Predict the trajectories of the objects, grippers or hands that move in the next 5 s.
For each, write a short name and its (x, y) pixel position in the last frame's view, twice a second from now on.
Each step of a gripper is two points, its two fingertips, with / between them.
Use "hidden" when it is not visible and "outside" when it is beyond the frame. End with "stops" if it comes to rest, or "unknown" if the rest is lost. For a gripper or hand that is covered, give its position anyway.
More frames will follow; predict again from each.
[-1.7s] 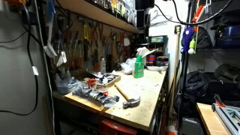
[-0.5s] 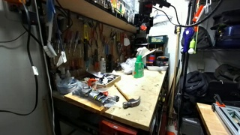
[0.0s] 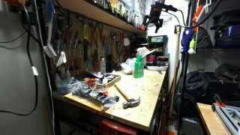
beige wide-brim hat: (145, 53) (145, 53) (145, 53) (145, 53) (145, 53) (145, 53) (145, 53) (145, 53) (144, 53) (142, 53) (140, 51)
gripper: (156, 33)/(146, 32) (160, 35)/(151, 34) (159, 35)/(150, 33) (157, 42)/(149, 40) (158, 46)/(150, 43) (157, 50)/(151, 47) (157, 50)/(150, 47) (157, 53)/(150, 50) (152, 54)/(148, 52) (148, 50)/(147, 50) (145, 46)/(145, 46)

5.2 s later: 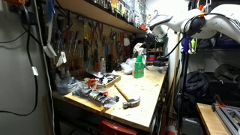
beige wide-brim hat: (139, 51) (137, 50) (136, 48) (136, 47) (137, 45) (140, 43) (142, 41) (144, 38) (147, 35) (149, 32) (151, 30)
gripper: (143, 45)/(143, 44) (140, 43)/(140, 43) (138, 43)/(138, 43) (139, 40)/(139, 40) (142, 35)/(142, 34) (146, 34)/(146, 33) (148, 30)/(148, 29) (149, 27)/(149, 26) (152, 24)/(151, 23) (154, 21)/(154, 20) (157, 19)/(157, 19)

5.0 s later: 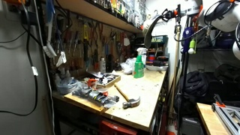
beige wide-brim hat: (151, 30) (152, 29) (153, 27) (157, 22) (156, 23) (153, 31) (146, 41) (141, 47) (140, 50) (141, 53) (141, 56)
gripper: (157, 19)/(157, 19) (157, 19)/(157, 19) (158, 17)/(158, 16) (163, 9)/(164, 8) (162, 9)/(162, 9) (158, 17)/(158, 17) (151, 27)/(151, 27) (144, 34)/(144, 34) (146, 38)/(146, 37) (149, 42)/(149, 41) (149, 47)/(149, 47)

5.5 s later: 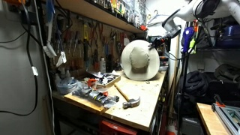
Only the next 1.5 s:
gripper: (149, 51)/(149, 48) (151, 43)/(151, 35) (157, 37)/(157, 31) (168, 34)/(167, 30)

